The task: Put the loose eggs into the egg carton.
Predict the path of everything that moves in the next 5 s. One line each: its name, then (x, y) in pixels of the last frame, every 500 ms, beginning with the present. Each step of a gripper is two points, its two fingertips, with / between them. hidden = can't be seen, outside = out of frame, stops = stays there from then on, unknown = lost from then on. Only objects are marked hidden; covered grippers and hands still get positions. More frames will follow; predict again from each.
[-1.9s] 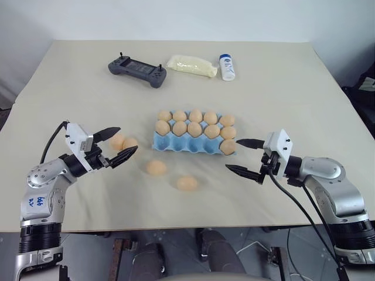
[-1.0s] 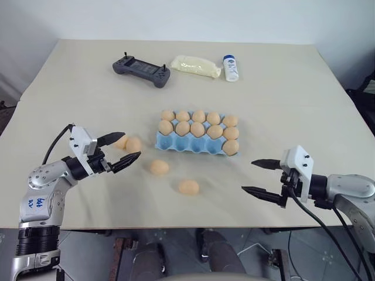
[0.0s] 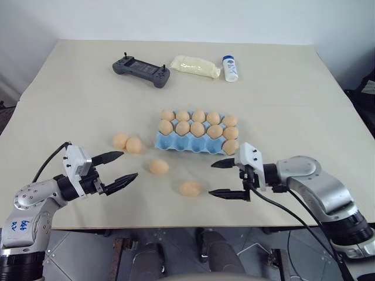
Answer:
brown egg: (189, 188) (189, 188) (189, 188) (190, 170) (207, 143) (208, 143) (210, 143) stops
left gripper: (124, 153)/(138, 173) (122, 160)/(135, 183) (123, 160)/(136, 183) (124, 163)/(137, 186) (131, 155)/(144, 179) (130, 153)/(145, 176) (129, 152)/(146, 174) (123, 148)/(144, 167) (131, 145)/(157, 159) (144, 154)/(170, 165) (152, 154)/(176, 164)
right gripper: (211, 166)/(208, 192) (182, 177)/(185, 207) (178, 179)/(180, 203) (180, 163)/(179, 176) (199, 136)/(196, 146) (207, 132)/(201, 147) (214, 127)/(207, 148) (226, 135)/(221, 161) (230, 144)/(230, 172) (228, 148)/(231, 176) (226, 148)/(229, 177)

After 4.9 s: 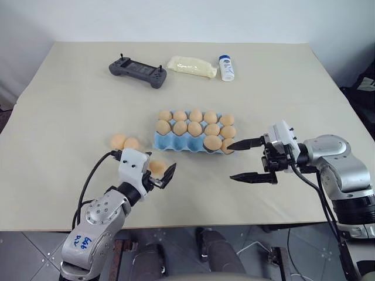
brown egg: (158, 167) (160, 170) (175, 153) (189, 141) (197, 141) (198, 144) stops
brown egg: (132, 146) (132, 146) (133, 145) (134, 145) (135, 145) (136, 145) (137, 144) (136, 144) (136, 145) (138, 145) (142, 145)
left gripper: (151, 152)/(176, 163) (154, 159)/(177, 169) (167, 144)/(188, 152) (181, 134)/(199, 140) (191, 130)/(209, 137) (178, 130)/(200, 142) (132, 145)/(155, 157) (120, 141)/(143, 151) (129, 133)/(151, 143) (133, 135)/(155, 145) (137, 133)/(157, 143)
right gripper: (226, 148)/(230, 177) (227, 148)/(229, 176) (228, 145)/(229, 174) (229, 143)/(229, 171) (231, 142)/(229, 170) (231, 142)/(230, 170) (230, 141)/(229, 169) (229, 141)/(227, 169) stops

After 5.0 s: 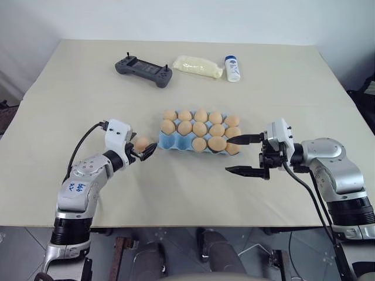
brown egg: (142, 145) (142, 146) (154, 130) (174, 130) (182, 139) stops
brown egg: hidden hidden hidden (118, 139) (117, 139) (117, 139) (117, 138) (115, 139) (116, 138) (140, 133) (160, 135)
left gripper: (137, 133)/(157, 143) (145, 138)/(154, 142) (156, 121)/(165, 126) (176, 120)/(184, 126) (180, 122)/(196, 134) (134, 137)/(155, 148) (85, 150)/(111, 157) (96, 134)/(120, 140) (112, 127)/(129, 132) (143, 125)/(154, 130) (158, 118)/(172, 128)
right gripper: (226, 140)/(225, 169) (226, 140)/(224, 169) (226, 141)/(225, 169) (229, 136)/(226, 164) (230, 135)/(226, 163) (228, 134)/(225, 161) (227, 132)/(224, 160) (227, 132)/(224, 160) (227, 132)/(224, 160) (228, 133)/(224, 160) (229, 135)/(224, 161)

